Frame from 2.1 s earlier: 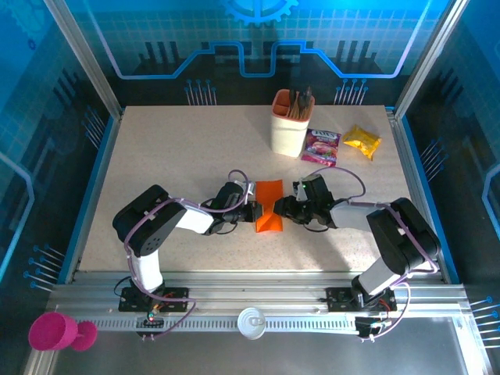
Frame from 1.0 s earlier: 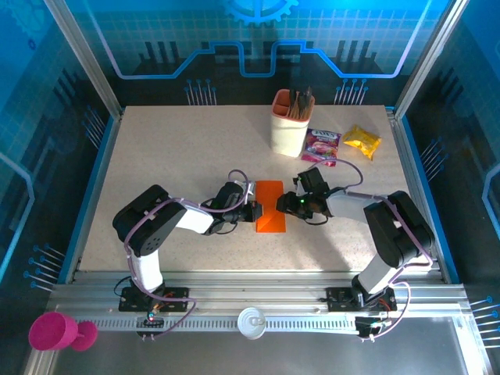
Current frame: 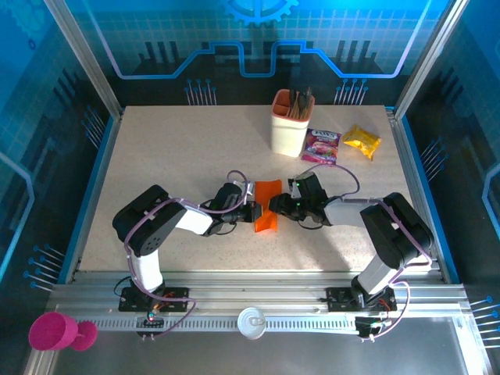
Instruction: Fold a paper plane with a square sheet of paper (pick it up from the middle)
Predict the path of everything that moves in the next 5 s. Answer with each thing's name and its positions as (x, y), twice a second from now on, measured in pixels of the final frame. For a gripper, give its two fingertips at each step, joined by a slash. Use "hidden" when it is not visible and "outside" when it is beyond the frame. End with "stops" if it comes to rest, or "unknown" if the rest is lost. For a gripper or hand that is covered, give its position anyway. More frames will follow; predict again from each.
orange folded paper: (266, 206) (264, 204) (263, 203) (266, 202) (268, 204) (268, 207) (268, 207) (277, 206) (301, 201) (315, 199) (287, 213)
robot's left gripper: (261, 209)/(261, 209) (261, 209)/(261, 209) (260, 209)/(261, 209) (260, 209)/(260, 209) (260, 209)/(260, 209) (260, 209)/(260, 209) (260, 209)/(260, 209) (249, 204)/(251, 203) (233, 191)/(237, 190) (224, 196)/(228, 194) (219, 195)/(223, 193)
robot's right gripper: (270, 207)/(278, 210) (267, 200)/(274, 204) (267, 197)/(273, 202) (268, 185)/(274, 189) (272, 194)/(277, 197) (276, 203)/(278, 205) (274, 204)/(277, 206) (278, 205)/(278, 205) (307, 171)/(308, 171) (318, 194)/(318, 194) (278, 214)/(281, 213)

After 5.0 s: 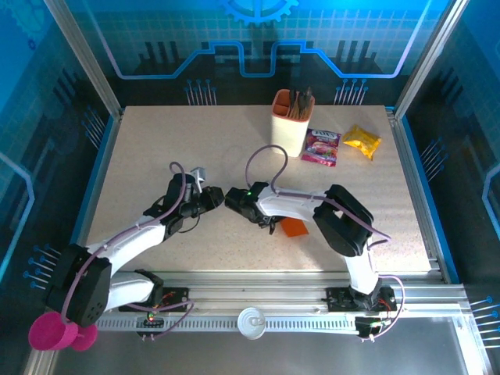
orange folded paper: (287, 213) (282, 216) (282, 216) (275, 218) (261, 221) stops
robot's left gripper: (219, 195)/(223, 193) (215, 198)/(220, 196) (227, 201)/(232, 200) (239, 200)/(245, 198) (251, 195)/(258, 193) (270, 205)/(271, 205) (270, 210)/(270, 210) (269, 210)/(269, 210) (275, 208)/(275, 208) (276, 212)/(276, 212) (268, 200)/(268, 200)
robot's right gripper: (279, 213)/(281, 212) (273, 203)/(282, 203) (293, 213)/(293, 213) (291, 220)/(291, 220) (273, 215)/(273, 215) (275, 218)/(275, 218) (270, 222)/(270, 222) (272, 226)/(272, 226) stops

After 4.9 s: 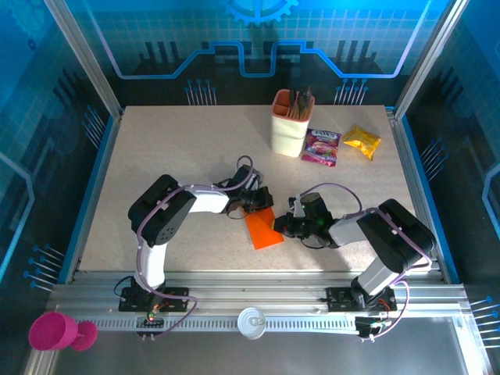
robot's left gripper: (271, 203)/(271, 203) (266, 192)/(266, 192) (256, 178)/(256, 178) (272, 204)/(273, 204) (272, 204)/(272, 204) (273, 203)/(273, 203) (273, 201)/(274, 201) (252, 204)/(261, 201) (246, 224)/(257, 218) (248, 227)/(260, 221) (251, 224)/(263, 217)
robot's right gripper: (273, 227)/(273, 227) (273, 227)/(274, 227) (273, 228)/(274, 228) (273, 228)/(273, 228) (284, 242)/(284, 242) (281, 224)/(281, 224) (275, 229)/(275, 229) stops

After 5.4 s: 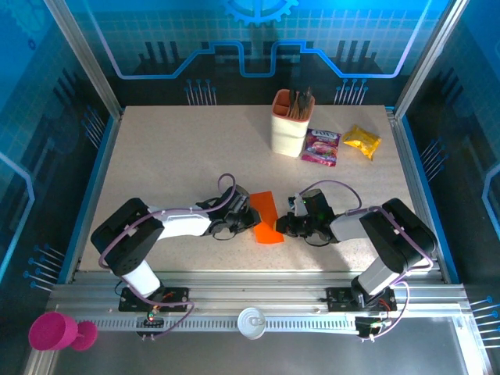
robot's left gripper: (254, 222)/(258, 220) (257, 223)/(257, 222) (257, 223)/(257, 223) (257, 224)/(257, 224) (257, 224)/(257, 224) (244, 207)/(252, 202) (264, 200)/(267, 198) (265, 206)/(265, 206) stops
robot's right gripper: (274, 229)/(275, 229) (272, 219)/(275, 219) (260, 242)/(273, 235) (259, 241)/(269, 235) (262, 235)/(262, 234) (262, 236)/(262, 236) (259, 238)/(259, 238) (258, 231)/(258, 231) (264, 226)/(264, 226) (266, 221)/(266, 221) (268, 222)/(268, 222)

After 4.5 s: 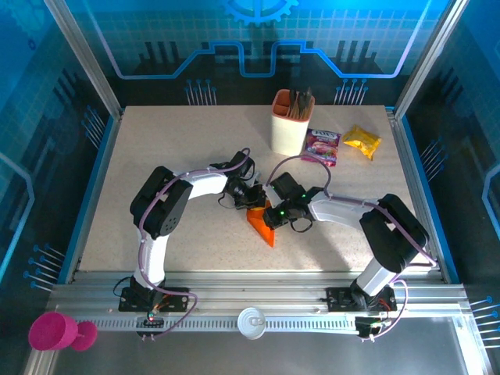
robot's left gripper: (264, 208)/(264, 208) (264, 208)/(264, 208) (264, 208)/(264, 208) (264, 207)/(264, 207) (258, 193)/(259, 192) (253, 209)/(253, 209) (260, 213)/(260, 213) (259, 217)/(259, 217) stops

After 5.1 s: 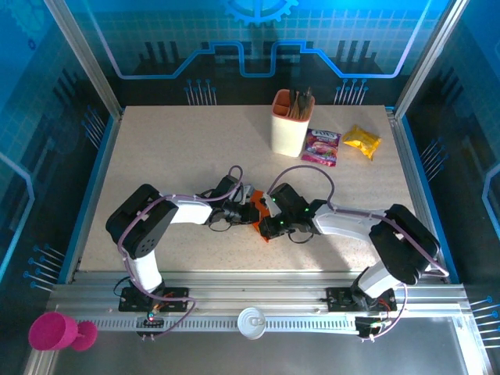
orange folded paper: (262, 213) (262, 213) (262, 214) (263, 216) (264, 217) (266, 217) (265, 217) (260, 219) (256, 221) stops
robot's left gripper: (259, 218)/(259, 218) (259, 218)/(259, 218) (258, 219)/(258, 219) (258, 219)/(258, 219) (258, 219)/(258, 219) (258, 219)/(258, 219) (257, 218)/(257, 218) (255, 222)/(255, 222) (252, 227)/(252, 226) (252, 226)/(252, 225) (248, 220)/(256, 213)
robot's right gripper: (261, 231)/(261, 231) (258, 227)/(258, 227) (259, 230)/(259, 230) (258, 236)/(259, 236) (257, 239)/(257, 239) (259, 245)/(259, 245) (278, 252)/(278, 252) (274, 235)/(275, 235) (269, 231)/(269, 231) (269, 237)/(269, 237) (271, 235)/(271, 235)

